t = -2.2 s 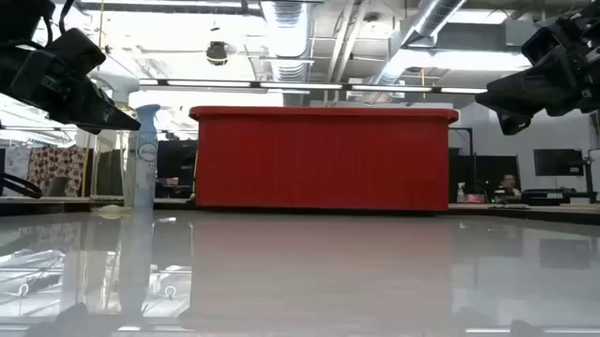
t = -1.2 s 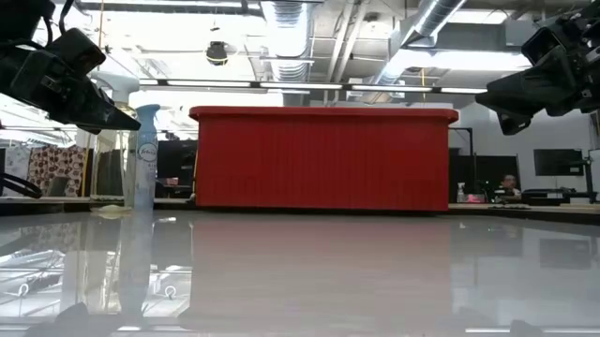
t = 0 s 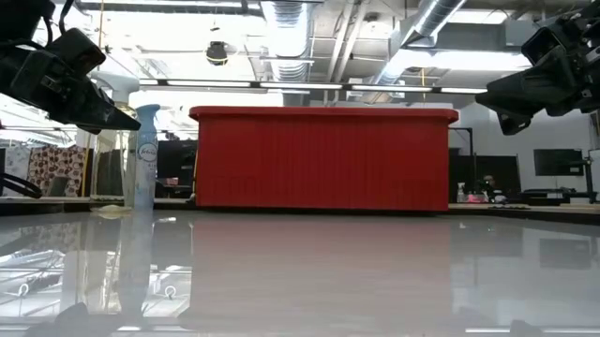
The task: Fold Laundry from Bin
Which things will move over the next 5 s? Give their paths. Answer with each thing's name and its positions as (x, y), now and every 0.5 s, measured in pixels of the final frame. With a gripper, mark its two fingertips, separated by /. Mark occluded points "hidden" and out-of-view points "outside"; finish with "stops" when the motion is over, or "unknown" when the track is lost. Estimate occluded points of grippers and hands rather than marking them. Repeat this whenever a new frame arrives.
robot's left gripper: (137, 125)/(137, 125) (141, 124)/(141, 124) (143, 112)/(143, 112) (152, 100)/(152, 100) (151, 104)/(151, 104) (152, 101)/(152, 101) (156, 46)/(156, 41) outside outside (247, 44)/(257, 41) (240, 113)/(251, 111)
robot's right gripper: (482, 93)/(471, 104) (482, 93)/(471, 104) (482, 93)/(471, 104) (482, 93)/(471, 104) (474, 95)/(465, 105) (479, 85)/(469, 97) (469, 31)/(461, 50) outside outside outside outside

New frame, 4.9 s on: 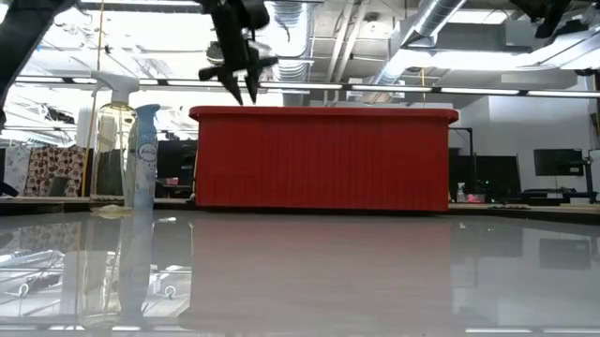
dark blue jeans: hidden hidden hidden hidden hidden hidden hidden (237, 116) (343, 114) (285, 131) (219, 157)
robot's left gripper: (242, 103)/(252, 101) (234, 118)/(246, 117) (240, 123)/(251, 121) (256, 131)/(257, 131) (282, 63)/(282, 63) outside outside outside outside outside outside
robot's right gripper: outside outside outside outside/(487, 2) outside/(485, 15) outside/(484, 19) outside/(483, 23) (475, 17)/(478, 46) (477, 7)/(475, 39) (466, 15)/(464, 46) (426, 62)/(425, 89)

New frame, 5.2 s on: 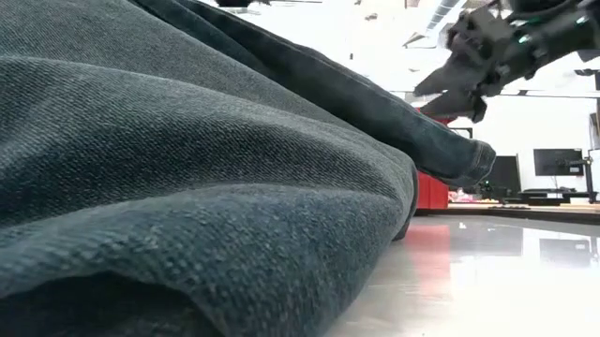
dark blue jeans: (192, 167) (192, 167) (191, 169) (190, 169) (191, 169) (192, 169) (207, 161) (359, 151) (457, 154) (463, 162) (462, 167)
robot's left gripper: (267, 6)/outside outside outside outside outside outside outside outside (308, 7)/outside (292, 45)/(290, 9) (321, 70)/(307, 44)
robot's right gripper: (404, 96)/(407, 118) (346, 102)/(350, 130) (279, 114)/(287, 133) (340, 120)/(342, 121) (321, 143)/(332, 153) (294, 165)/(306, 176) (322, 10)/(323, 12) outside outside outside outside

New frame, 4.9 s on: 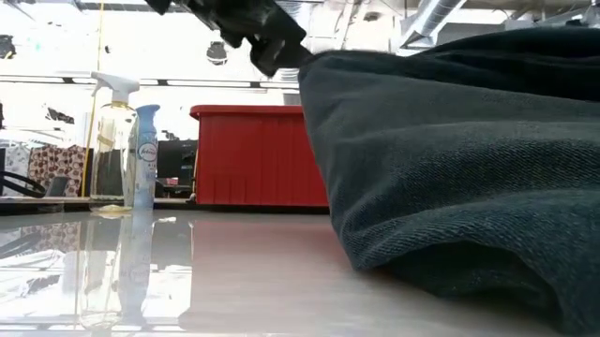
dark blue jeans: (461, 166) (465, 173) (466, 173) (466, 174) (469, 176) (424, 160) (302, 114) (423, 157) (464, 197) stops
robot's left gripper: (316, 59)/(302, 32) (342, 87)/(338, 65) outside outside outside outside outside outside (325, 18)/outside (338, 115)/(347, 94) (356, 172)/(365, 147)
robot's right gripper: outside outside (579, 71)/outside outside/(360, 33) (333, 141)/(344, 156) outside/(245, 3) outside outside outside outside outside

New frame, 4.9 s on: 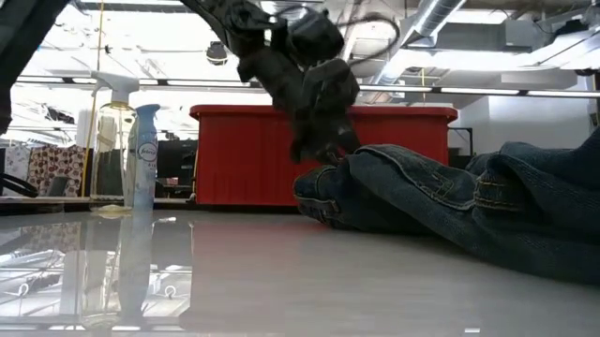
dark blue jeans: (464, 199) (457, 168) (414, 119) (335, 125) (314, 126) (307, 131) (330, 126) (379, 118) (355, 118) (274, 125) (242, 132)
robot's left gripper: (350, 168)/(361, 148) (366, 132)/(367, 128) outside outside outside outside outside outside outside outside outside
robot's right gripper: outside outside (561, 32)/(569, 41) outside outside outside/(303, 6) outside outside outside outside outside

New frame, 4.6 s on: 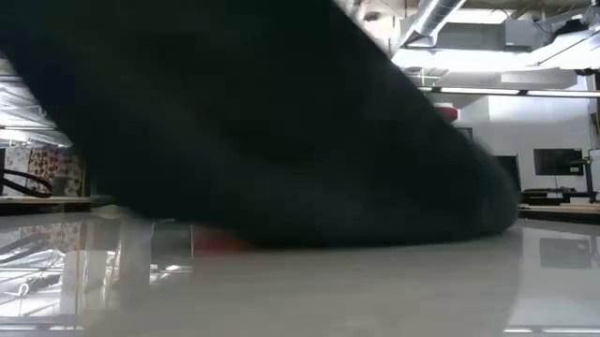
dark blue jeans: (258, 126) (238, 133) (219, 140) (206, 142) (202, 141) (203, 137) (233, 133) (300, 132) (366, 131) (358, 125) (330, 118)
robot's right gripper: outside outside outside outside outside outside outside outside outside (364, 36)/(364, 35) (355, 2)/(356, 2)

